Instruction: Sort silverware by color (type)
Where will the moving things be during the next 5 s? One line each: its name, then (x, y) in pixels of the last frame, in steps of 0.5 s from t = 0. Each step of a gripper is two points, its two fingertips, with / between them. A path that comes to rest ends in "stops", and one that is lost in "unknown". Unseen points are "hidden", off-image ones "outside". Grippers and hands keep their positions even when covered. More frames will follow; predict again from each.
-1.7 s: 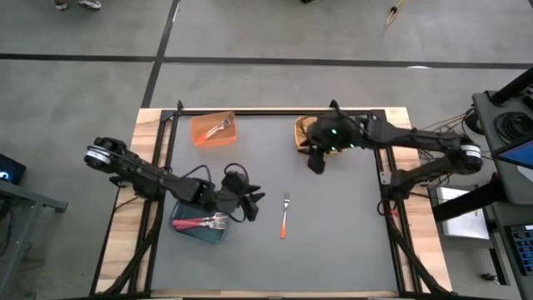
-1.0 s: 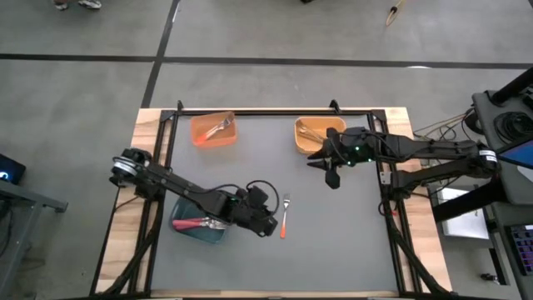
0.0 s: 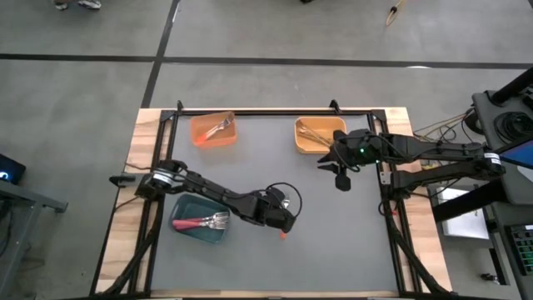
orange-handled fork: (285, 216) (285, 216) (283, 216) (282, 216) (281, 214) hidden hidden hidden (212, 127) stops
robot's left gripper: (276, 205)/(284, 211) (280, 205)/(289, 211) (280, 205)/(288, 211) (280, 205)/(288, 212) (281, 208)/(284, 210) (279, 203)/(279, 203) (261, 175)/(261, 175) (242, 132)/(242, 132) (235, 119)/(235, 119) (222, 114)/(222, 114) (220, 112)/(220, 112)

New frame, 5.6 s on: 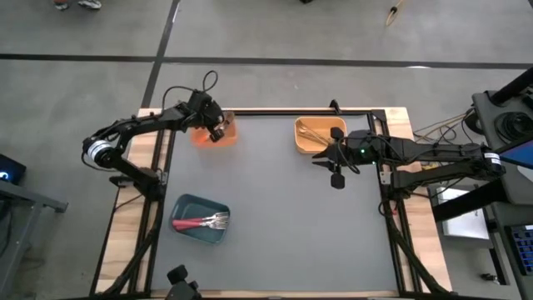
robot's left gripper: (219, 121)/(219, 121) (218, 120)/(218, 120) (216, 122)/(216, 122) (215, 122)/(216, 123) (225, 125)/(226, 126) (237, 160)/(238, 162) (226, 167)/(226, 167) (215, 170)/(215, 170) stops
robot's right gripper: (312, 163)/(312, 159) (312, 163)/(312, 159) (312, 163)/(312, 159) (312, 163)/(312, 159) (310, 161)/(310, 157) (307, 166)/(307, 162) (308, 163)/(309, 159) (311, 162)/(312, 159) (326, 166)/(326, 163) (334, 166)/(334, 163) (335, 160)/(336, 156)

